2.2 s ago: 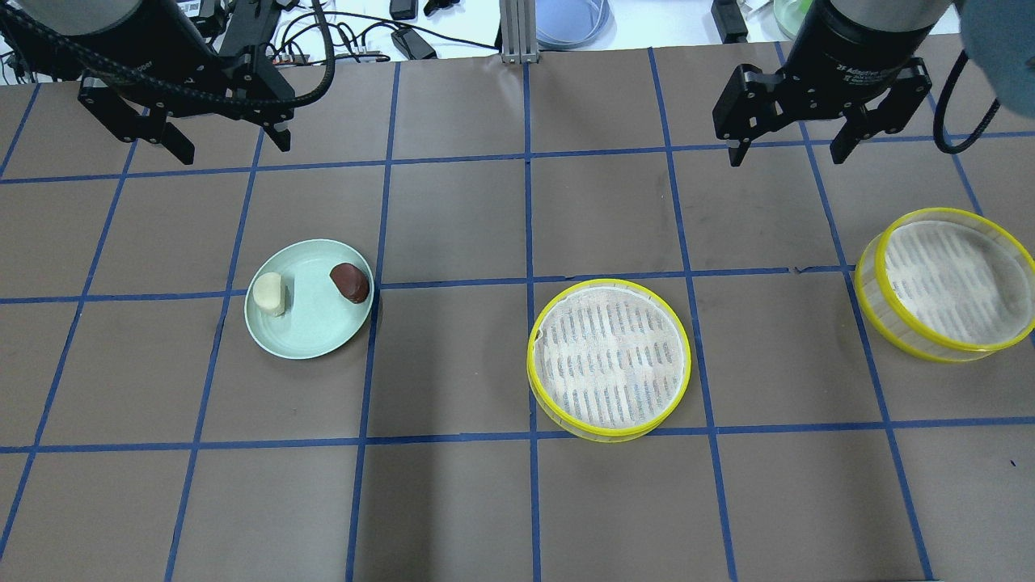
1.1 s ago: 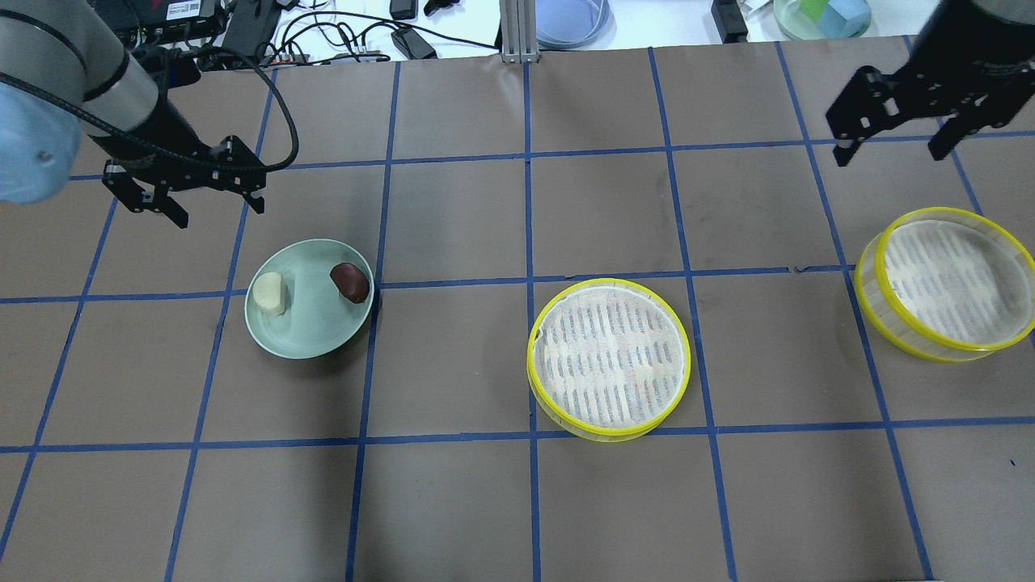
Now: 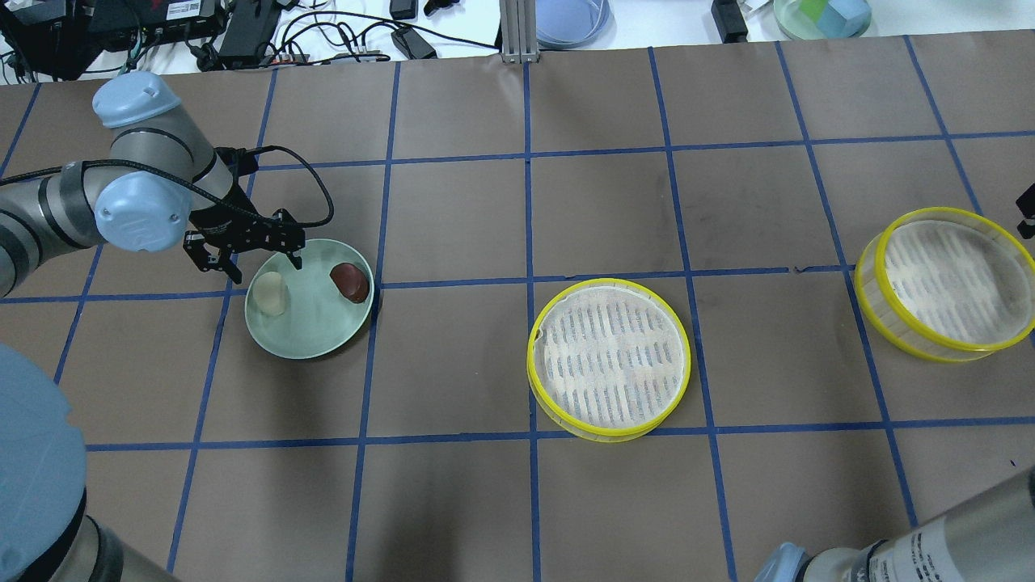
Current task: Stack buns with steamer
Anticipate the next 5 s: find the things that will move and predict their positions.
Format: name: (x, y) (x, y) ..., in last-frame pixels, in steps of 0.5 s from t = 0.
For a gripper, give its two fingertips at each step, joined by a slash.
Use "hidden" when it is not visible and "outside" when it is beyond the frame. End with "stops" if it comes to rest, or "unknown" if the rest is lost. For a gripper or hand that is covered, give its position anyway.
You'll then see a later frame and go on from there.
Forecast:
white bun: (270, 294) (274, 292) (276, 291) (275, 290) (270, 269) (276, 241) (367, 253) (480, 278) (526, 293) (546, 305) (567, 317)
brown bun: (349, 283) (349, 284) (348, 292) (344, 316) (341, 325) stops
yellow-rimmed steamer tray: (948, 285) (948, 285) (948, 280) (950, 264) (941, 245) (919, 225) (880, 227) (846, 238) (818, 250) (792, 262) (766, 274)
robot's left gripper: (242, 278)/(297, 264) (251, 288)/(302, 276) (264, 287)/(295, 280) (275, 284)/(284, 282) (264, 257)/(273, 255) (269, 229)/(278, 227) (367, 225)/(376, 223) (480, 255)/(489, 252) (545, 298)/(555, 294) (547, 314)/(589, 292) (494, 279)/(554, 252)
robot's right gripper: outside (1015, 255)/outside (1016, 260)/outside (1033, 254)/outside outside (1014, 211)/(1022, 210) (956, 209)/(964, 209) (934, 223)/(942, 222) (931, 230)/(939, 229) (930, 231)/(938, 231) (883, 254)/(890, 253)

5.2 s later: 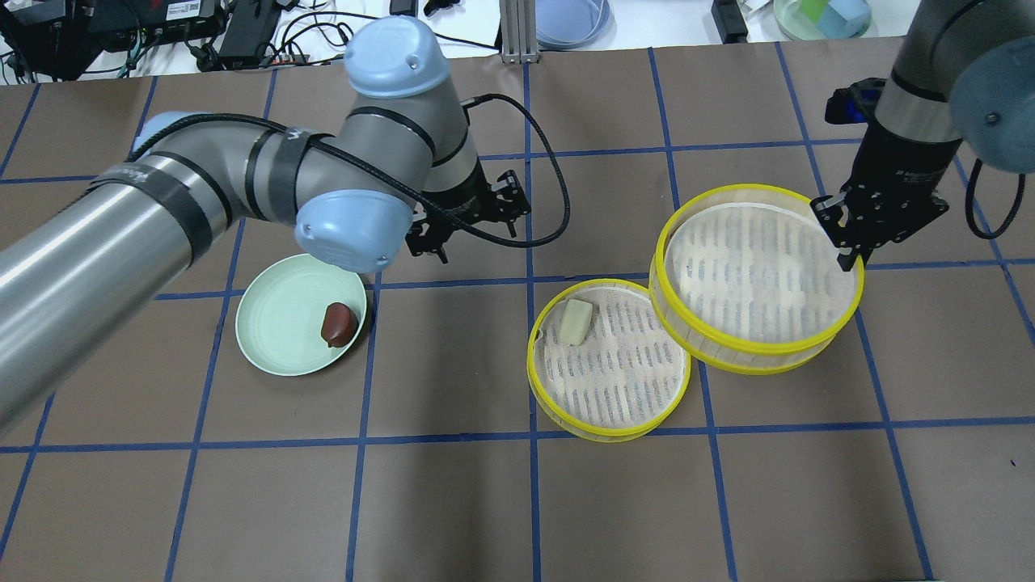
brown bun: (338, 325) (338, 325) (338, 325) (338, 325) (338, 325) (338, 325) (336, 318) (322, 277) (371, 257) (508, 276) (587, 300)
yellow-rimmed steamer tray: (757, 278) (677, 308) (624, 326) (616, 338) stops
robot's left gripper: (449, 258)/(510, 233) (302, 261)/(365, 249) (274, 292)/(329, 282) (291, 308)/(343, 295) (307, 316)/(357, 300) (320, 317)/(353, 308) (334, 311)/(338, 309) (321, 268)/(323, 267) (360, 241)/(363, 240) (510, 261)/(513, 260) (580, 289)/(585, 286)
robot's right gripper: (851, 261)/(858, 261) (760, 291)/(767, 291) (708, 301)/(714, 300) (702, 311)/(708, 310) (700, 316)/(706, 315) (697, 316)/(708, 314) (677, 259)/(738, 250) (694, 183)/(778, 173) (699, 154)/(788, 145) (752, 136)/(844, 133) (745, 126)/(837, 129)

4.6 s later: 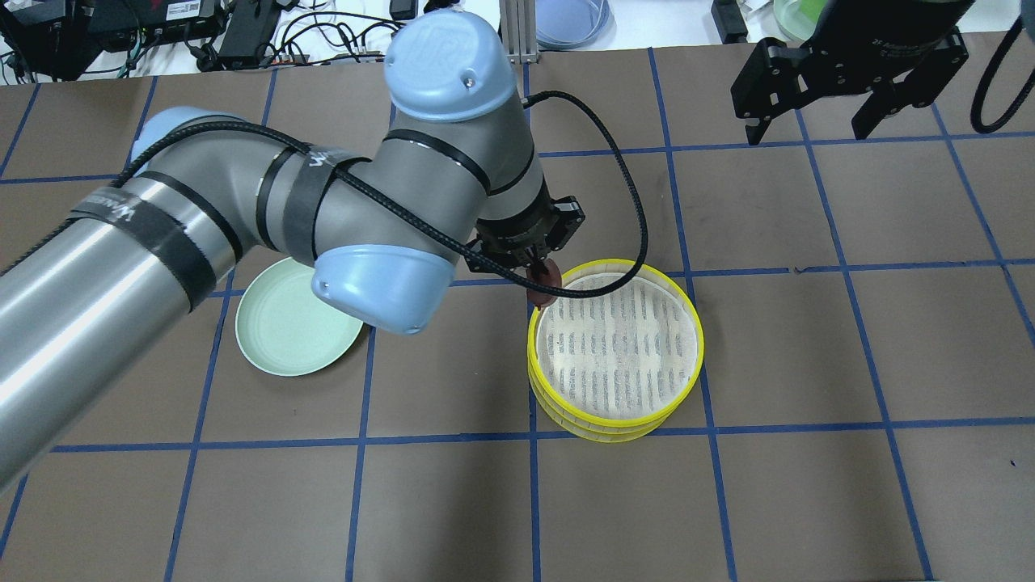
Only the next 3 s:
brown bun: (543, 281) (591, 302) (589, 299) stops
robot's left gripper: (534, 267)/(537, 265) (581, 297)/(598, 289) (560, 301)/(617, 274) (449, 228)/(520, 210) (303, 175)/(382, 157) (235, 156)/(324, 140) (241, 169)/(329, 154)

